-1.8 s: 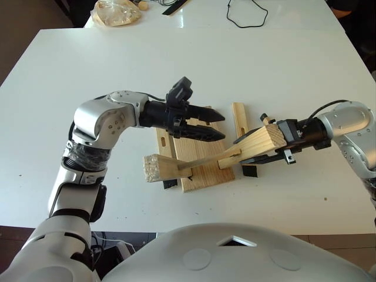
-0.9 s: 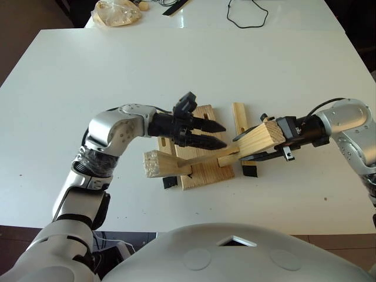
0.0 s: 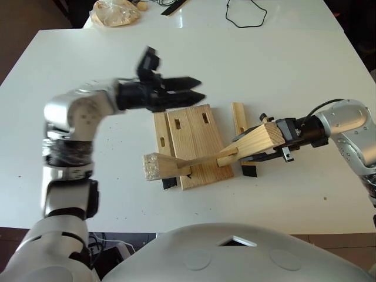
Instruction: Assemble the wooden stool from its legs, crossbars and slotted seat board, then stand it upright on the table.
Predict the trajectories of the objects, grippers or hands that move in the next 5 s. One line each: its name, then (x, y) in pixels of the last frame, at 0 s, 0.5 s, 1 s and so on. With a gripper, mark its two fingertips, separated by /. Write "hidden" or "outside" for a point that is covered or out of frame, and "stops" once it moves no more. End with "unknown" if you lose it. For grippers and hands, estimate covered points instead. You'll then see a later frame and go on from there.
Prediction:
slotted wooden seat board: (199, 146) (205, 144) (201, 143) (202, 136) (202, 131) (203, 130) (203, 130) (203, 130) (203, 130) (203, 130) (210, 130)
wooden leg with whitish foot: (167, 167) (170, 159) (170, 153) (170, 142) (170, 133) (170, 132) (171, 131) (172, 131) (172, 131) (170, 132) (195, 136)
plain wooden leg: (252, 145) (256, 145) (251, 140) (248, 132) (246, 125) (246, 123) (246, 123) (246, 123) (246, 123) (246, 123) (263, 115)
wooden crossbar: (207, 158) (211, 155) (209, 152) (208, 143) (208, 135) (208, 134) (208, 134) (208, 134) (208, 134) (208, 134) (226, 132)
black-tipped wooden leg: (165, 149) (167, 148) (166, 148) (166, 148) (166, 148) (166, 148) (162, 146) (156, 144) (143, 137) stops
black-tipped wooden leg: (244, 139) (247, 140) (246, 140) (246, 140) (246, 140) (246, 139) (249, 137) (256, 135) (274, 135) stops
black-tipped wooden crossbar: (276, 133) (278, 135) (278, 134) (278, 134) (278, 134) (278, 134) (278, 134) (279, 133) (283, 131) stops
left gripper: (201, 82)/(206, 96) (154, 154)/(155, 182) (183, 150)/(184, 176) (182, 139)/(186, 163) (181, 128)/(188, 152) (178, 124)/(187, 155) (169, 134)/(176, 165) (159, 141)/(165, 171) (147, 130)/(156, 157) (158, 106)/(164, 135) (200, 139)/(210, 171)
right gripper: (232, 140)/(239, 160) (237, 140)/(242, 161) (231, 137)/(237, 156) (230, 129)/(235, 147) (228, 123)/(233, 142) (228, 125)/(232, 149) (236, 124)/(235, 146) (246, 123)/(242, 144) (261, 129)/(259, 148) (250, 155)/(254, 179) (241, 169)/(246, 193)

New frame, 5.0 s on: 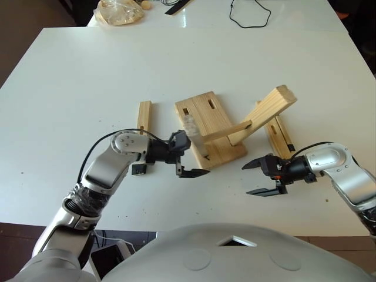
slotted wooden seat board: (210, 130) (198, 134) (198, 134) (197, 134) (196, 137) (197, 146) (198, 152) (197, 149) stops
wooden leg with whitish foot: (195, 136) (222, 142) (219, 140) (219, 140) (225, 136) (229, 112) (231, 91) (227, 87) stops
plain wooden leg: (263, 115) (250, 98) (249, 97) (248, 97) (238, 95) (200, 93) (168, 90) (166, 87) stops
wooden crossbar: (226, 132) (233, 120) (232, 119) (232, 118) (229, 116) (213, 108) (200, 100) (197, 96) stops
black-tipped wooden leg: (142, 137) (142, 137) (142, 137) (142, 138) (140, 139) (137, 139) stops
left gripper: (200, 139)/(210, 171) (215, 142)/(222, 179) (195, 105)/(203, 139) (179, 77)/(187, 108) (179, 86)/(186, 117) (184, 113)/(191, 143) (189, 132)/(197, 162) (185, 125)/(197, 153) (171, 126)/(190, 154) stops
right gripper: (241, 169)/(246, 193) (240, 142)/(239, 162) (233, 161)/(236, 184) (225, 176)/(230, 202) (217, 174)/(219, 198) (223, 142)/(221, 164) (228, 117)/(222, 135) (254, 112)/(244, 130) (306, 112)/(290, 129) (301, 127)/(287, 141) (295, 136)/(286, 145)

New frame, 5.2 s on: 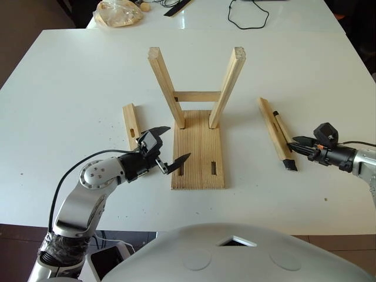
black-tipped wooden leg: (277, 135) (267, 139) stops
black-tipped wooden crossbar: (283, 131) (278, 132) (301, 53) hidden (226, 15) (223, 12) (217, 24) (220, 28) (176, 65) (120, 112) (123, 125)
left gripper: (170, 127)/(191, 153) (170, 126)/(190, 151) (170, 70)/(202, 90) (206, 0)/(251, 9) (220, 0)/(258, 0) (220, 0)/(237, 2) (224, 11)/(236, 22) (223, 12)/(235, 24) (178, 54)/(188, 65) (122, 106)/(129, 116) (127, 120)/(133, 130)
right gripper: (293, 138)/(287, 144) (290, 142)/(287, 145) (306, 58)/(298, 62) (281, 4)/(270, 6) (244, 25)/(234, 36) (247, 21)/(239, 33) (248, 29)/(243, 45) (249, 46)/(240, 62) (292, 29)/(278, 45) (347, 4)/(325, 20) (330, 19)/(313, 33)

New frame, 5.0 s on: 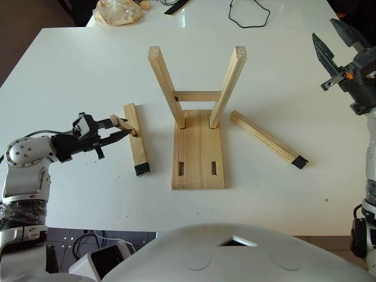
black-tipped wooden leg: (136, 139) (136, 139) (135, 146) (140, 150) (143, 154) (146, 158) (148, 162) (148, 162) (148, 162) (148, 159) (148, 151)
black-tipped wooden crossbar: (123, 125) (123, 122) (123, 130) (130, 134) (132, 138) (133, 144) (135, 150) (135, 150) (135, 150) (136, 148) (139, 143)
left gripper: (127, 120)/(133, 130) (127, 116)/(132, 126) (128, 126)/(132, 136) (135, 129)/(138, 139) (137, 123)/(142, 137) (137, 115)/(145, 134) (138, 107)/(148, 131) (150, 93)/(162, 116) (147, 99)/(159, 116) (165, 107)/(175, 138) (158, 175)/(164, 200)
right gripper: (330, 19)/(313, 33) (324, 26)/(307, 39) (321, 26)/(304, 40) (317, 25)/(300, 39) (314, 24)/(298, 38) (312, 22)/(297, 37) (311, 21)/(295, 36) (304, 25)/(289, 39) (300, 26)/(286, 40) (303, 27)/(289, 41) (306, 32)/(290, 46)

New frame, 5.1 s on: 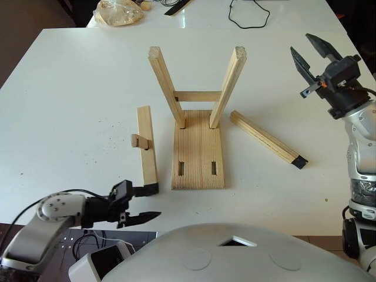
black-tipped wooden leg: (147, 150) (145, 131) (145, 130) (144, 128) (120, 84) (73, 3) hidden (204, 1) (213, 3) (221, 6) (233, 36)
black-tipped wooden crossbar: (140, 142) (129, 120) (129, 120) (128, 117) (128, 113) hidden hidden hidden hidden hidden hidden
left gripper: (156, 189)/(162, 213) (130, 150)/(137, 169) (124, 137)/(135, 152) (123, 141)/(134, 149) (100, 93)/(117, 97) (76, 0)/(105, 2) (163, 0)/(194, 0) (179, 0)/(211, 3) (178, 0)/(207, 17) (177, 0)/(204, 30) (156, 5)/(183, 40)
right gripper: (306, 33)/(291, 47) (303, 38)/(288, 51) (302, 39)/(287, 51) (300, 36)/(286, 49) (313, 24)/(298, 33) (322, 0)/(304, 0) (246, 0)/(226, 0) (244, 0)/(227, 0) (248, 0)/(231, 0) (251, 0)/(235, 0) (248, 30)/(238, 34)

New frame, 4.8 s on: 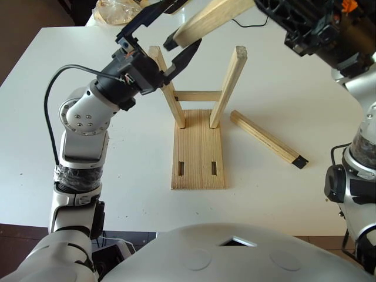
slotted wooden seat board: (197, 149) (197, 149) (197, 149) (197, 149) (195, 146) (194, 144) (192, 143) (189, 142) stops
wooden leg with whitish foot: (227, 87) (227, 87) (227, 87) (227, 87) (224, 84) (217, 80) (212, 77) stops
plain wooden leg: (166, 87) (166, 87) (166, 87) (166, 87) (163, 85) (157, 85) (153, 84) stops
wooden crossbar: (197, 96) (197, 96) (197, 96) (197, 96) (194, 93) (188, 91) (184, 90) stops
black-tipped wooden leg: (226, 7) (244, 80) (257, 140) (250, 142) (244, 145) (235, 140) (232, 139) stops
black-tipped wooden crossbar: hidden hidden (203, 145) (202, 145) (199, 151) (193, 150) (190, 150) stops
left gripper: (176, 0)/(201, 39) (124, 12)/(155, 41) (85, 22)/(120, 43) (98, 26)/(130, 48) (106, 28)/(137, 50) (112, 30)/(142, 51) (112, 32)/(142, 53) (105, 31)/(136, 52) (98, 33)/(130, 52) (101, 38)/(132, 56) (99, 38)/(130, 56)
right gripper: (253, 0)/(238, 0) (242, 74)/(238, 86) (233, 134)/(236, 155) (230, 136)/(232, 155) (225, 139)/(228, 160) (217, 137)/(221, 156) (221, 138)/(225, 157) (253, 146)/(257, 168) (282, 137)/(281, 156) (286, 143)/(283, 160) (286, 143)/(281, 153)

